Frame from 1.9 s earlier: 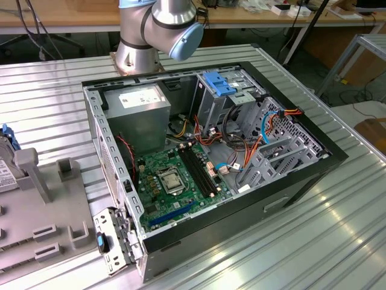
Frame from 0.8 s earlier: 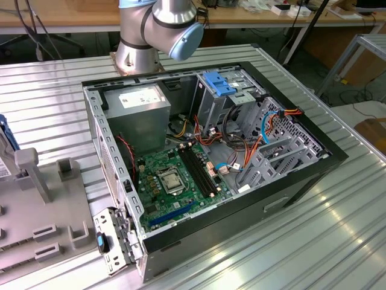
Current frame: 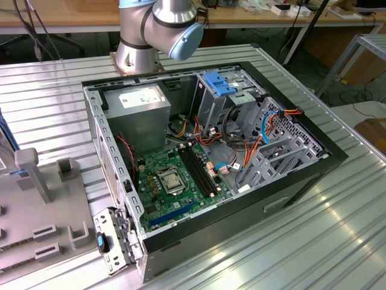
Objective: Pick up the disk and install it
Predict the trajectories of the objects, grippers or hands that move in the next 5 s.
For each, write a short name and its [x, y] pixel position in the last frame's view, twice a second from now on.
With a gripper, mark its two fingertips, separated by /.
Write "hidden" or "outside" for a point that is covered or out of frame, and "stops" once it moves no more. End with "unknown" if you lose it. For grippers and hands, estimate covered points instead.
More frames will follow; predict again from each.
hard disk in blue caddy: [2, 145] [2, 142] [1, 139] [1, 136] [1, 134] [1, 131] [1, 128] [1, 125] [1, 123] hidden hidden

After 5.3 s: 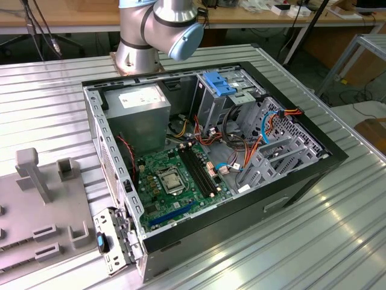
hard disk in blue caddy: hidden hidden hidden hidden [5, 57] [15, 51] [26, 47] [41, 46] [56, 45] [73, 45] [99, 46]
gripper: outside outside outside outside outside outside outside outside [11, 14]/[11, 24] [47, 16]/[49, 25] [75, 17]/[79, 26]

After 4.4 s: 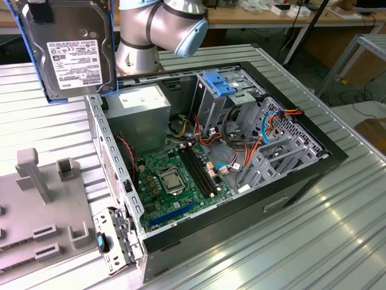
hard disk in blue caddy: [68, 45] [93, 46] [119, 47] [145, 48] [152, 52] [157, 56] [164, 61] [178, 63] [186, 66] [192, 71] [197, 75]
gripper: [42, 15]/[44, 25] [68, 16]/[72, 26] [100, 18]/[105, 27] [128, 21]/[134, 30] [136, 26]/[141, 35] [141, 31]/[147, 40] [149, 35]/[155, 44] [166, 35]/[172, 44] [171, 40]/[177, 50] [177, 46]/[184, 55] [182, 49]/[189, 59]

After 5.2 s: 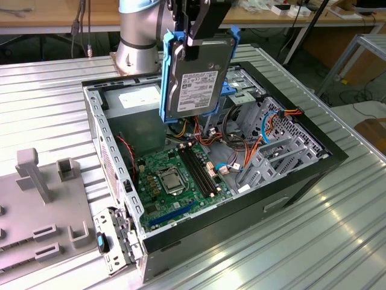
hard disk in blue caddy: [199, 76] [206, 77] [208, 77] [209, 77] [212, 80] [215, 82] [218, 85] [221, 88] [228, 87] [236, 91] [246, 96]
gripper: [185, 51]/[192, 61] [194, 52]/[202, 62] [194, 52]/[202, 62] [195, 52]/[202, 62] [196, 53]/[203, 62] [201, 57]/[209, 68] [207, 63]/[215, 75] [210, 62]/[218, 74] [218, 62]/[226, 73] [228, 67]/[237, 78] [239, 72]/[249, 84]

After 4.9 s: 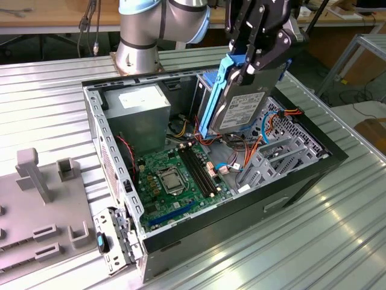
hard disk in blue caddy: [244, 95] [254, 97] [264, 101] [274, 106] [280, 109] [285, 109] [290, 110] [294, 110] [298, 111] [298, 112] [301, 115]
gripper: [238, 72]/[247, 84] [248, 73]/[258, 85] [258, 76]/[268, 88] [269, 81]/[280, 94] [279, 83]/[290, 96] [289, 83]/[300, 95] [297, 83]/[308, 95] [301, 85]/[312, 97] [300, 87]/[311, 99] [301, 89]/[312, 100] [305, 91]/[317, 102]

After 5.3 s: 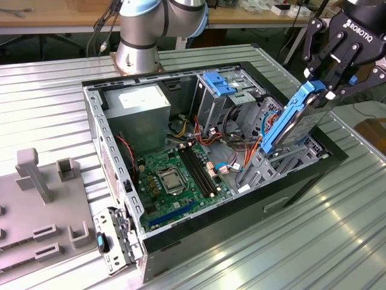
hard disk in blue caddy: [302, 117] [301, 118] [301, 120] [300, 121] [299, 122] [297, 125] [295, 128] [292, 132] [289, 135] [286, 139] [283, 142]
gripper: [306, 92]/[318, 104] [305, 93]/[317, 104] [306, 95]/[317, 106] [305, 96]/[316, 107] [305, 96]/[316, 108] [301, 102]/[312, 113] [300, 104]/[310, 116] [297, 109]/[307, 120] [294, 112]/[305, 123] [292, 115]/[302, 126] [290, 119]/[300, 130]

